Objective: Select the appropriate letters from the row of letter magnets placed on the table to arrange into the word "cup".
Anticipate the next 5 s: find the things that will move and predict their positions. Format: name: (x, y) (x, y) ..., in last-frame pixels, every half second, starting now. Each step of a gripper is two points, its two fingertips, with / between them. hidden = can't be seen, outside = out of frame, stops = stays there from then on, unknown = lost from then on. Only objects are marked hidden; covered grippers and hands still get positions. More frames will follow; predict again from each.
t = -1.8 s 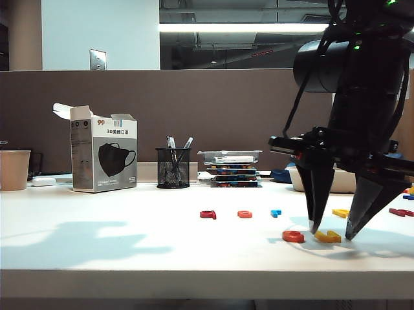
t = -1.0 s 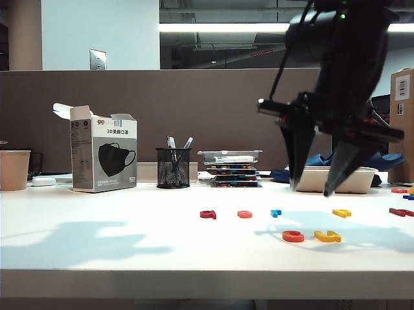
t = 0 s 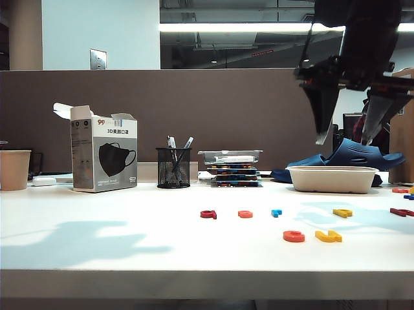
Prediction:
robot's right gripper: (320, 140)/(362, 143) (313, 168)/(353, 169) (312, 191)/(350, 192) (316, 201)/(354, 202) (317, 209)/(355, 212) (318, 210)/(356, 213) (328, 213)/(362, 213) (323, 212)/(358, 213) (323, 213)/(352, 212) (324, 213)/(352, 212) (329, 214)/(349, 213)

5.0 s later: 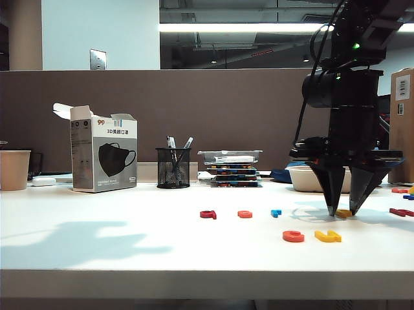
yellow letter p magnet: (342, 213) (342, 213) (342, 213) (342, 213) (344, 201) (350, 148) (391, 170) (378, 206) (369, 230) (367, 235) (365, 235)
robot's right gripper: (330, 214)/(349, 213) (331, 214)/(347, 213) (333, 213)/(345, 213) (332, 213)/(345, 213) (333, 209)/(345, 209) (335, 156)/(348, 157) (378, 155)/(395, 156) (359, 197)/(376, 200) (359, 228)/(376, 230) (353, 230)/(382, 234) (343, 215)/(378, 221)

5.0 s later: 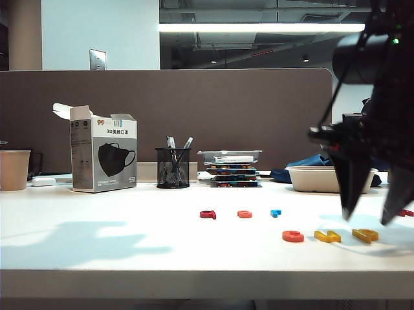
robot's right gripper: (346, 221)/(382, 227) (327, 140)/(327, 140) (389, 48)/(390, 48) outside outside outside outside outside outside outside outside

